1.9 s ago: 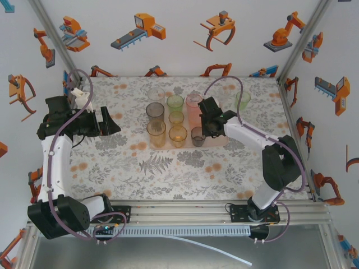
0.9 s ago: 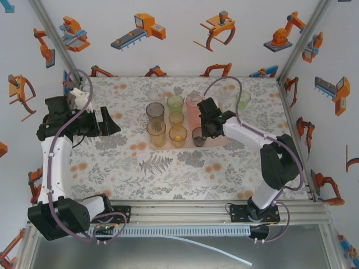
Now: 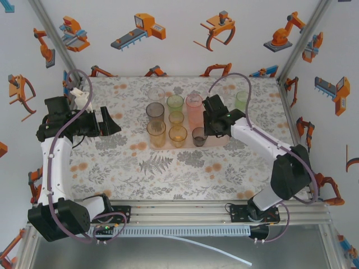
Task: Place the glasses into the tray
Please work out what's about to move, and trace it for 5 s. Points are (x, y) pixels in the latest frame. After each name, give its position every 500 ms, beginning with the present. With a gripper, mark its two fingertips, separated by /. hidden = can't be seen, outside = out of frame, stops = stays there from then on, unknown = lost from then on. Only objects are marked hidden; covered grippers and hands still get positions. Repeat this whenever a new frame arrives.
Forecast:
robot's right gripper: (208, 124)/(215, 124) (239, 101)/(247, 104) (251, 92)/(258, 94) (251, 91)/(259, 94) (251, 91)/(257, 93) (250, 94)/(255, 96) (252, 95)/(254, 95) (253, 95)/(253, 95) (254, 94)/(254, 94) (255, 96)/(255, 96) (256, 99)/(256, 99)

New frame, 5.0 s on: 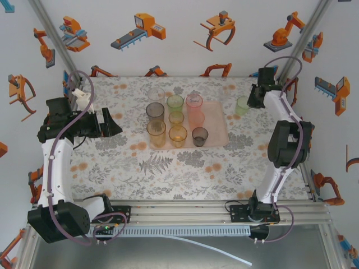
light green glass: (243, 106) (237, 114) (226, 124) (220, 133) stops
robot's right gripper: (256, 99)/(256, 99) (250, 107)/(250, 107) (234, 117)/(234, 117) (232, 125)/(232, 125) (231, 127)/(231, 127) (230, 128)/(232, 128) (228, 128)/(234, 129) (228, 126)/(236, 127) (232, 118)/(240, 119) (239, 94)/(247, 96) (236, 83)/(243, 85)

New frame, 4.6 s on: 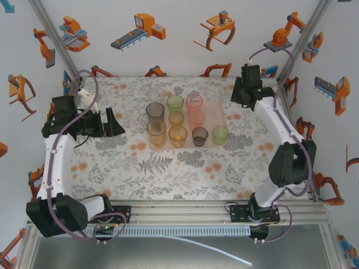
small clear glass: (223, 95) (223, 95) (223, 95) (223, 95) (223, 95) (223, 95) (224, 94) (225, 93) (228, 93) (231, 95) (229, 106)
robot's left gripper: (104, 123)/(121, 122) (100, 124)/(117, 122) (99, 124)/(115, 122) (99, 124)/(115, 122) (99, 124)/(115, 122) (99, 124)/(115, 122) (99, 124)/(115, 122) (99, 124)/(115, 122) (99, 124)/(115, 122) (97, 122)/(114, 121) (101, 122)/(118, 122)
robot's right gripper: (239, 91)/(247, 93) (235, 84)/(243, 86) (234, 80)/(241, 82) (233, 83)/(238, 85) (233, 86)/(237, 87) (233, 87)/(236, 87) (234, 88)/(236, 88) (237, 86)/(237, 86) (238, 85)/(238, 86) (243, 86)/(244, 86) (242, 100)/(242, 100)

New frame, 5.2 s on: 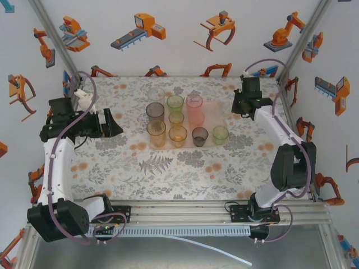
small clear glass: (226, 111) (218, 115) (217, 116) stops
robot's right gripper: (237, 102)/(238, 102) (229, 107)/(229, 107) (227, 110)/(227, 110) (225, 107)/(226, 107) (224, 110)/(225, 110) (224, 110)/(225, 110) (224, 110)/(225, 110) (224, 109)/(227, 109) (223, 107)/(228, 108) (232, 101)/(238, 102) (238, 114)/(244, 116)

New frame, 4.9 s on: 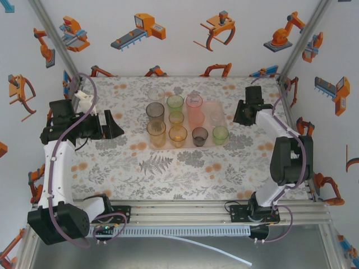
robot's right gripper: (239, 114)/(245, 116) (234, 120)/(239, 121) (232, 120)/(237, 121) (230, 121)/(234, 123) (229, 121)/(232, 122) (229, 121)/(231, 122) (230, 121)/(231, 122) (230, 122)/(230, 122) (230, 122)/(230, 122) (232, 125)/(232, 125) (233, 125)/(233, 125)

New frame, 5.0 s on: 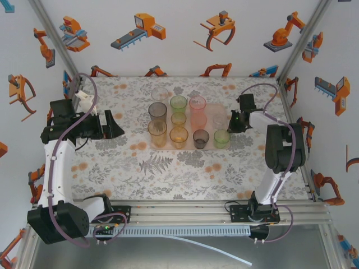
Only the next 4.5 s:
robot's left gripper: (103, 123)/(120, 123) (102, 122)/(119, 122) (100, 119)/(118, 120) (99, 117)/(117, 118) (96, 116)/(114, 114) (94, 121)/(112, 116) (93, 124)/(111, 118) (95, 129)/(113, 125) (103, 131)/(121, 129) (99, 127)/(118, 125)
robot's right gripper: (233, 125)/(233, 125) (232, 125)/(235, 127) (235, 125)/(240, 127) (242, 118)/(249, 120) (251, 103)/(266, 108) (251, 110)/(271, 115) (247, 118)/(267, 122) (250, 125)/(269, 130) (251, 125)/(270, 130) (248, 131)/(266, 136)

